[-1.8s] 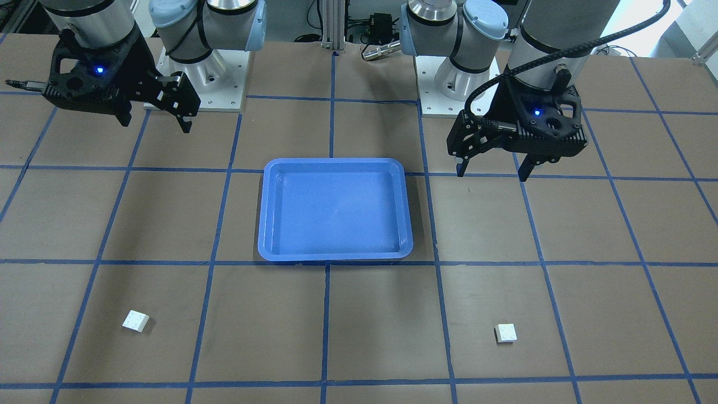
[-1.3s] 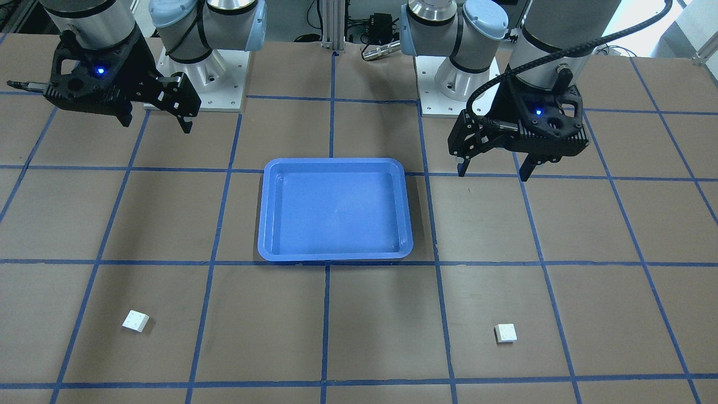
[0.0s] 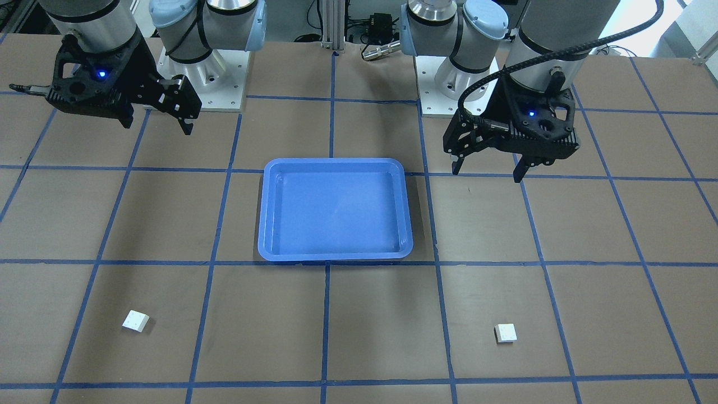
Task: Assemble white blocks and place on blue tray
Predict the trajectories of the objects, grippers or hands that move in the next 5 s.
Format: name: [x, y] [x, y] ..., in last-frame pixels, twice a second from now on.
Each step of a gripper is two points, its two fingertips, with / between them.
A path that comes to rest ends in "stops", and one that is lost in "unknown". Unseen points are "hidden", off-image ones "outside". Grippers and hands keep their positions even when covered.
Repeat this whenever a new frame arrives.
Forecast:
robot's left gripper: [511, 180]/[455, 172] [510, 182]/[454, 174] [515, 230]/[463, 217] [526, 282]/[478, 275] [537, 307]/[493, 288] [531, 324]/[500, 287] [522, 340]/[505, 297] [520, 357]/[508, 312] [521, 358]/[510, 315] [519, 354]/[509, 311] [512, 349]/[502, 306]
robot's right gripper: [188, 131]/[133, 125] [188, 131]/[133, 126] [187, 132]/[131, 126] [185, 133]/[128, 133] [182, 137]/[124, 144] [148, 174]/[99, 204] [129, 209]/[92, 251] [127, 250]/[94, 294] [129, 282]/[96, 325] [135, 291]/[105, 334] [140, 294]/[112, 337]

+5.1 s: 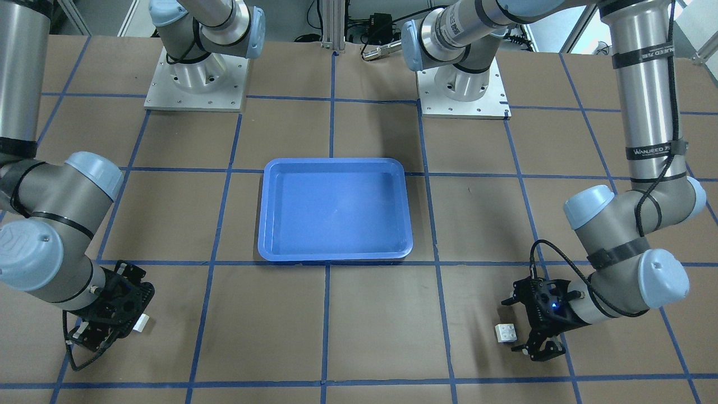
small white block: [136, 321] hidden hidden hidden hidden hidden [257, 261] [282, 244] [306, 227] [325, 214] [330, 211]
small white block: [505, 333] [505, 333] [505, 332] [506, 329] [485, 309] [450, 280] [428, 256] [426, 242] [423, 228] [422, 218] [422, 218]
robot's left gripper: [512, 348]/[502, 306] [509, 344]/[502, 312] [505, 338]/[501, 320] [508, 338]/[504, 321] [499, 331]/[495, 313] [454, 297]/[452, 280] [421, 257]/[420, 242] [414, 230]/[414, 215] [422, 228]/[421, 213] stops
robot's right gripper: [141, 294]/[114, 336] [148, 292]/[123, 333] [150, 294]/[128, 331] [143, 304]/[134, 320] [159, 298]/[151, 315] [217, 274]/[212, 291] [260, 249]/[258, 265] [289, 227]/[288, 242] [310, 212]/[309, 226] [323, 206]/[322, 220] [328, 203]/[326, 216]

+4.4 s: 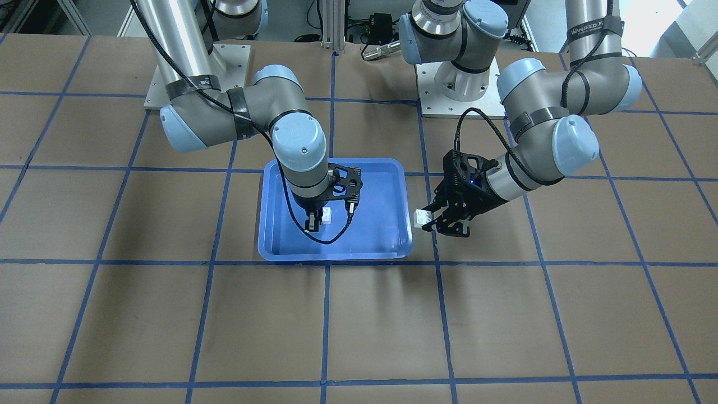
small white block: [422, 218] [422, 218] [422, 218] [420, 217] [418, 215] [415, 213] [398, 212] [379, 210] [361, 209] [353, 210] [351, 210]
robot's left gripper: [423, 228]/[422, 213] [423, 228]/[422, 213] [423, 228]/[422, 213] [422, 228]/[421, 213] [421, 227]/[420, 213] [415, 224]/[414, 209] [382, 216]/[382, 202] [370, 212]/[370, 198] [361, 216]/[361, 203] [353, 218]/[352, 204] [351, 218]/[351, 205]
robot's right gripper: [319, 208]/[318, 222] [327, 203]/[326, 217] [330, 201]/[329, 214] [329, 200]/[328, 214] [330, 193]/[328, 220] [326, 192]/[322, 224] [298, 194]/[287, 228] [258, 193]/[230, 224] [220, 194]/[175, 211] [198, 186]/[149, 188] [190, 172]/[141, 164]

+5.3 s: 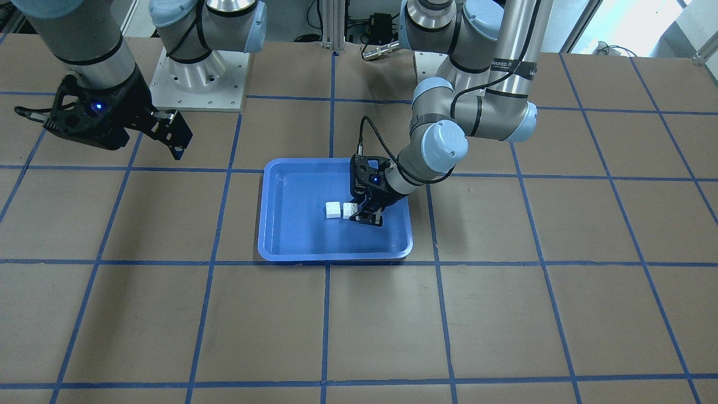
robot's left gripper: [350, 218]/[350, 205] [350, 218]/[350, 205] [350, 218]/[350, 205] [350, 218]/[349, 205] [347, 217]/[347, 204] [348, 223]/[348, 196] [351, 226]/[350, 192] [362, 232]/[360, 197] [410, 221]/[401, 176] [493, 182]/[460, 137] [509, 145]/[460, 123]
robot's right gripper: [179, 156]/[129, 144] [180, 136]/[129, 124] [180, 133]/[129, 122] [180, 133]/[129, 121] [181, 133]/[130, 121] [181, 133]/[130, 121] [180, 132]/[129, 120] [180, 129]/[129, 118] [181, 118]/[130, 106] [200, 108]/[148, 99] [204, 115]/[151, 107]

